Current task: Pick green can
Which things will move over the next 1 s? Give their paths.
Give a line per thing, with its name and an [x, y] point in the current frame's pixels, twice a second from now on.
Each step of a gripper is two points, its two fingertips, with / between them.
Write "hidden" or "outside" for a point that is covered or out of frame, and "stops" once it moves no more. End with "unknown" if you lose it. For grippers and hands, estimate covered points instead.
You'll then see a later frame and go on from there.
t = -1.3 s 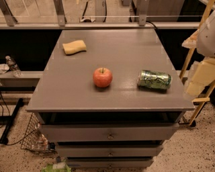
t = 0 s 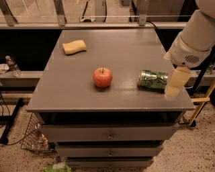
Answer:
robot gripper: [169, 99]/[166, 57] [162, 100]/[161, 64] [156, 97]/[155, 72]

